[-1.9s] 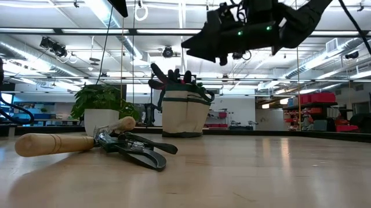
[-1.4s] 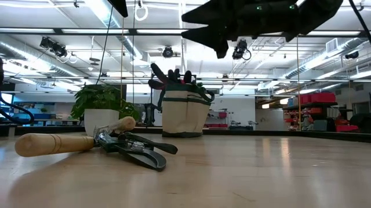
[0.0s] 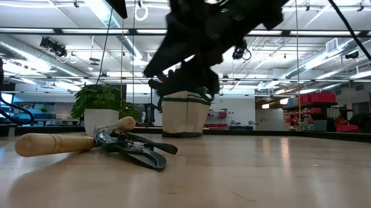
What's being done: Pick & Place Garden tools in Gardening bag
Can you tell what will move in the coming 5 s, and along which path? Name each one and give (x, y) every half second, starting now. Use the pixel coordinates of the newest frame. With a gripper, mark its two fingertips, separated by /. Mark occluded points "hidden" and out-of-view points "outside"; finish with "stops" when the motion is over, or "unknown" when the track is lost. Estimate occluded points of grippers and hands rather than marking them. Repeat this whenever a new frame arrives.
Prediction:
wooden-handled hand rake: (114, 128) (114, 128) (114, 128) (114, 128) (115, 128) (117, 124) (114, 125) (121, 103) (141, 69) (159, 54) (170, 54)
wooden-handled hand fork: (70, 143) (70, 143) (70, 143) (70, 143) (71, 143) (77, 143) (85, 148) (83, 144) stops
robot's right gripper: (147, 77)/(159, 94) (126, 96)/(141, 108) (125, 101)/(140, 112) (116, 109)/(131, 120) (109, 120)/(124, 131) (110, 123)/(123, 133) (117, 130)/(121, 132) (118, 106)/(122, 109) (141, 71)/(144, 73) (170, 46)/(172, 47) (186, 52)/(189, 53)

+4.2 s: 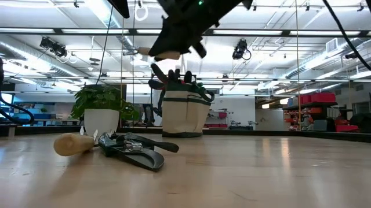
wooden-handled hand rake: (152, 53) (163, 54) (175, 55) (186, 56) (193, 57) (199, 59) (194, 68) (189, 76) (183, 80) (182, 77) (182, 75)
robot's right gripper: (152, 57)/(155, 59) (179, 46)/(181, 47) (190, 56)/(192, 57) (188, 59)/(190, 61) (198, 53)/(199, 55) (196, 64)/(197, 66) (193, 72)/(194, 74) (189, 80)/(190, 82) (184, 85)/(185, 87) (184, 85)/(185, 87) (185, 75)/(186, 77)

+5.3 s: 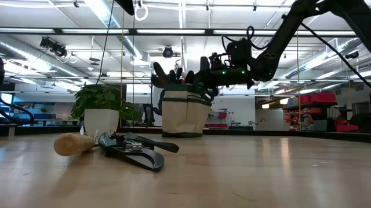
robot's left gripper: (131, 14)/(133, 15) (164, 30)/(164, 30) (171, 47)/(172, 47) (179, 57)/(180, 57) (177, 59)/(178, 59) (173, 61)/(177, 58) (173, 64)/(178, 60) (180, 69)/(182, 67) (180, 69)/(183, 67) (182, 69)/(184, 67) (189, 69)/(191, 68)
robot's right gripper: (185, 81)/(186, 82) (184, 80)/(185, 81) (184, 80)/(185, 81) (184, 80)/(185, 81) (184, 80)/(185, 81) (184, 81)/(185, 82) (184, 81)/(185, 82) (184, 81)/(185, 83) (184, 82)/(186, 84) (184, 80)/(186, 83) (189, 73)/(191, 76)

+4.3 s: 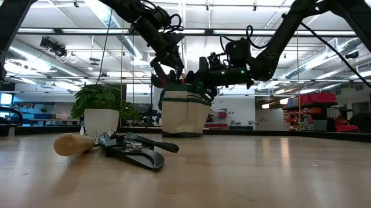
robot's left gripper: (181, 69)/(183, 67) (185, 69)/(187, 67) (190, 71)/(193, 70) (192, 73)/(194, 72) (192, 81)/(194, 81) (189, 84)/(191, 83) (187, 90)/(191, 90) (186, 90)/(193, 88) (187, 83)/(193, 81) (179, 80)/(185, 77) (165, 68)/(169, 62)
robot's right gripper: (184, 81)/(186, 84) (186, 74)/(188, 77) (190, 74)/(192, 77) (191, 70)/(193, 73) (195, 80)/(197, 82) (202, 77)/(205, 79) (201, 75)/(204, 77) (201, 76)/(204, 77) (202, 76)/(204, 78) (199, 75)/(200, 77) (198, 77)/(199, 80)

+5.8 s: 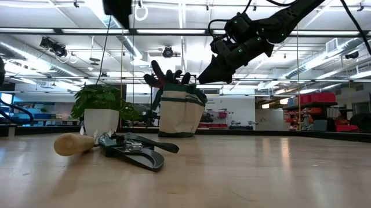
wooden-handled hand fork: (82, 143) (82, 143) (82, 143) (82, 143) (82, 143) (83, 143) (93, 141) (101, 136) (112, 107) (128, 78) (146, 58)
robot's left gripper: (128, 29)/(130, 15) (96, 68)/(99, 59) (78, 119)/(83, 113) (78, 136)/(84, 130) (81, 137)/(86, 133) (88, 133)/(91, 130) (87, 133)/(87, 133) (86, 132)/(86, 132) (99, 96)/(99, 95) (115, 58)/(115, 58) (135, 39)/(135, 39)

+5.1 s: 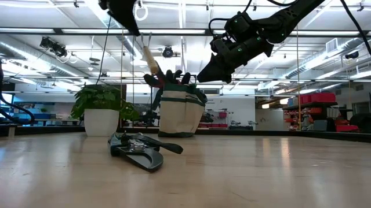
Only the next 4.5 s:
wooden-handled hand fork: (149, 54) (154, 43) (164, 44) (170, 52) (177, 62) (182, 70) (183, 77) hidden hidden hidden
robot's left gripper: (138, 34)/(138, 34) (146, 24)/(146, 24) (156, 26)/(156, 26) (160, 30)/(160, 31) (171, 48)/(171, 48) (177, 55)/(177, 55) (179, 61)/(179, 61) (183, 71)/(183, 71) (183, 76)/(183, 76) (185, 81)/(185, 81)
robot's right gripper: (197, 78)/(199, 81) (197, 78)/(199, 81) (197, 78)/(199, 81) (198, 79)/(199, 81) (194, 71)/(196, 74) (198, 75)/(201, 77) stops

